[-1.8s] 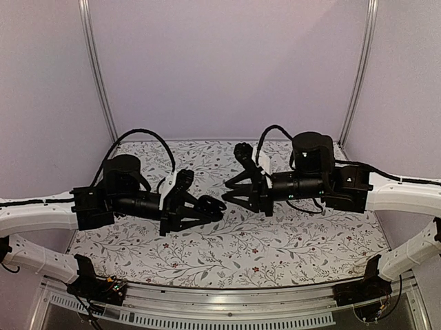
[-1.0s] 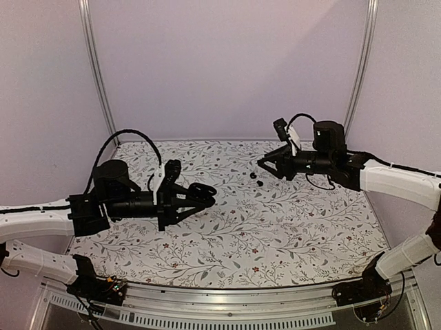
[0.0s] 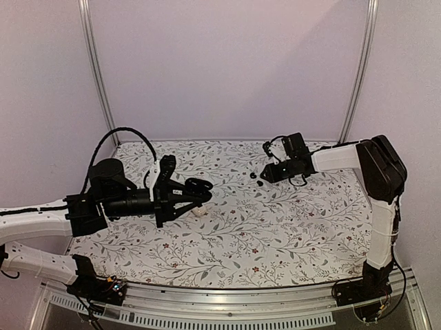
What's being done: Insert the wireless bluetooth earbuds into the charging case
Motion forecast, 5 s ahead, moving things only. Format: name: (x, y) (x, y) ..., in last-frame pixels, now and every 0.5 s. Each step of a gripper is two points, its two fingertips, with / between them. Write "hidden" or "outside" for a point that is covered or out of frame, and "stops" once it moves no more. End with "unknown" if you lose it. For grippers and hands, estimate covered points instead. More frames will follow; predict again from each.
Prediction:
black charging case: (198, 190) (198, 190) (198, 190) (198, 190) (198, 191) (198, 191) (198, 192) (193, 206) (189, 216) (187, 224) (190, 225)
black earbud: (260, 183) (260, 183) (260, 183) (258, 183) (257, 183) (256, 184) (256, 184) (254, 170) (254, 174) (251, 185) (236, 202)
robot's left gripper: (199, 193)/(201, 200) (199, 193)/(201, 200) (199, 193)/(201, 200) (199, 194)/(201, 200) (199, 194)/(201, 201) (199, 194)/(201, 201) (199, 195)/(201, 201) (194, 208)/(194, 217) (190, 216)/(189, 226) (189, 226)/(187, 236) (193, 226)/(191, 236)
robot's right gripper: (262, 176)/(266, 175) (262, 179)/(266, 178) (261, 180)/(265, 179) (258, 181)/(262, 179) (258, 181)/(260, 180) (256, 182)/(257, 181) (255, 181)/(256, 181) (256, 171)/(257, 171) (253, 161)/(253, 161) (255, 187)/(255, 187) (242, 201)/(242, 201)

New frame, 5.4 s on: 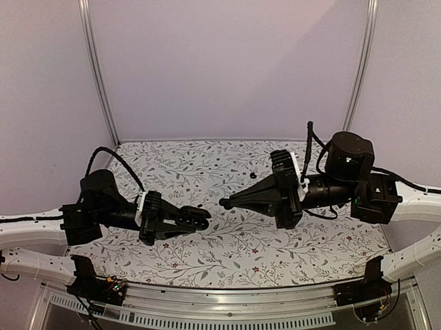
black earbud: (225, 204) (190, 214) hidden hidden hidden hidden hidden hidden hidden hidden hidden
robot's right gripper: (230, 201)/(230, 200) (195, 216)/(195, 215) (190, 215)/(190, 214) (188, 216)/(188, 215) (185, 220)/(186, 210) (192, 212)/(194, 202) (195, 215)/(198, 200) (196, 210)/(200, 193) (200, 200)/(205, 184) (200, 193)/(202, 185) (191, 218)/(191, 214)

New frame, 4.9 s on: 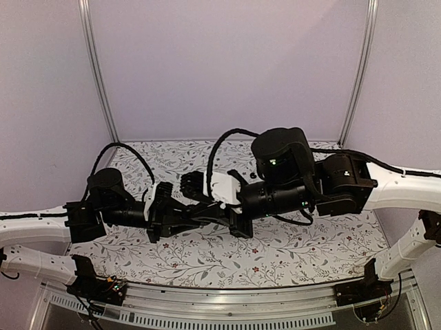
robot's right gripper: (192, 217)/(192, 212) (191, 218)/(192, 213) (193, 217)/(194, 211) (201, 212)/(202, 206) (201, 218)/(203, 210) (197, 215)/(199, 206) (196, 219)/(197, 211) (197, 216)/(197, 215) (195, 210)/(195, 210) (191, 209)/(191, 209) (187, 210)/(187, 209)

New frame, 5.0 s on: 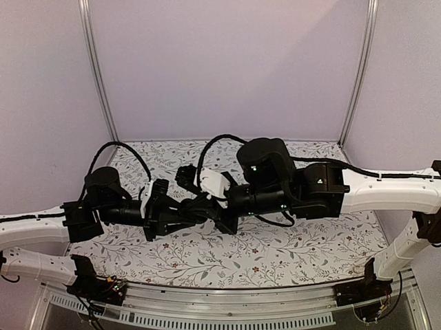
robot's right gripper: (187, 209)/(187, 209) (189, 207)/(189, 206) (198, 199)/(199, 198) (202, 203)/(202, 202) (204, 205)/(204, 204) (200, 210)/(200, 209) (200, 210)/(200, 210) (199, 208)/(199, 208) (200, 208)/(200, 207) (201, 209)/(201, 209) (196, 205)/(196, 205)

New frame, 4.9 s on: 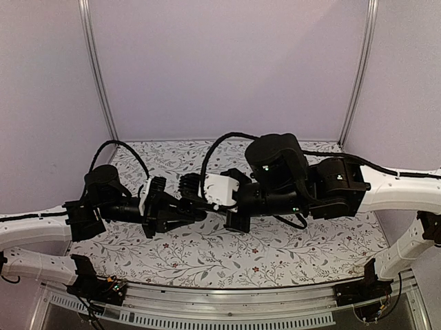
robot's right gripper: (196, 205)/(196, 205) (191, 205)/(191, 205) (188, 209)/(188, 208) (185, 211)/(186, 211) (182, 214)/(183, 207) (186, 215)/(187, 203) (250, 146)/(256, 138) (245, 167)/(251, 163) (241, 175)/(246, 172) (245, 179)/(250, 175) (250, 176)/(255, 173)

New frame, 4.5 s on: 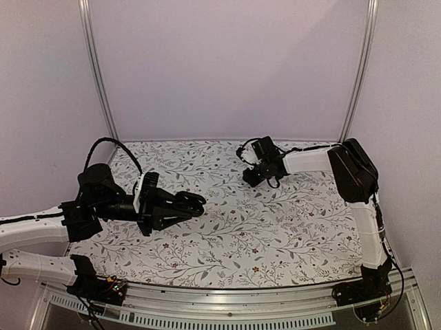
black earbud: hidden hidden hidden hidden (262, 169) (262, 169) (262, 169) (261, 170) (262, 175) (264, 184) (252, 215)
robot's right gripper: (245, 178)/(250, 175) (250, 176)/(255, 173) (257, 171)/(259, 169) (261, 170)/(261, 169) (260, 161)/(260, 161) (259, 163)/(264, 159) (260, 165)/(267, 161) (258, 168)/(264, 164) (259, 170)/(262, 168) (261, 183)/(264, 182) (240, 234)/(243, 232)

